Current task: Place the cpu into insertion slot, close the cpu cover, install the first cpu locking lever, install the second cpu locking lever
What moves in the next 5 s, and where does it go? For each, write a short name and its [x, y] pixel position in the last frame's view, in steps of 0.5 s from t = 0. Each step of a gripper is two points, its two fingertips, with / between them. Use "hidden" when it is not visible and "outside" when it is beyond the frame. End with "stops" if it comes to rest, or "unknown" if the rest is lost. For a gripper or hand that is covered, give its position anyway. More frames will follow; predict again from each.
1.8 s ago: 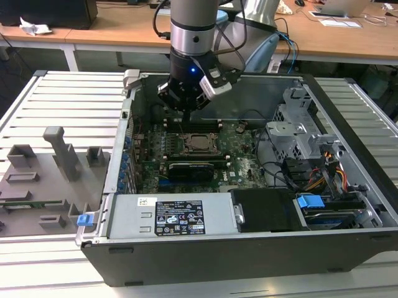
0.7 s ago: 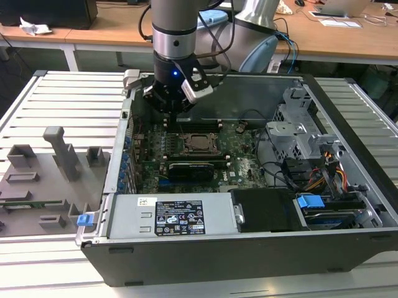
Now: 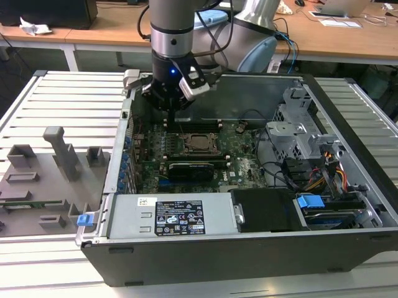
metal cpu locking lever: [181, 127] [181, 127] [181, 127] [181, 127] [185, 128] [189, 128] [193, 128] [197, 129] stops
gripper: [172, 123]/[172, 123] [172, 121]/[172, 121] [172, 120]/[172, 120] [173, 120]/[172, 120] [175, 120]/[175, 120] [178, 121]/[178, 121] [184, 121]/[184, 121] [191, 121]/[191, 121] stops

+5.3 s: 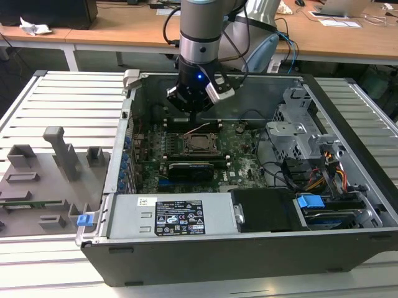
gripper: [192, 123]/[192, 123] [192, 124]/[192, 124] [192, 125]/[192, 125] [193, 126]/[193, 126] [194, 126]/[194, 126] [197, 126]/[197, 126] [197, 125]/[197, 125] [199, 125]/[198, 125] [201, 126]/[200, 126] [203, 127]/[203, 127] [205, 129]/[204, 129]

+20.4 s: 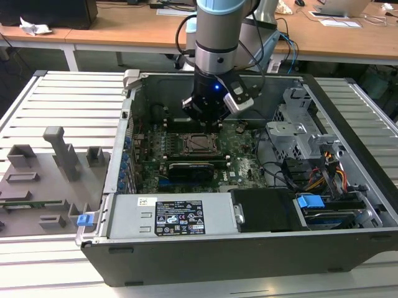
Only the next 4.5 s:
gripper: [208, 132]/[208, 132] [208, 132]/[208, 132] [209, 134]/[208, 134] [209, 134]/[208, 134] [209, 132]/[209, 132] [209, 134]/[209, 134] [210, 136]/[209, 136] [210, 138]/[209, 138] [209, 140]/[209, 140] [209, 142]/[209, 142]

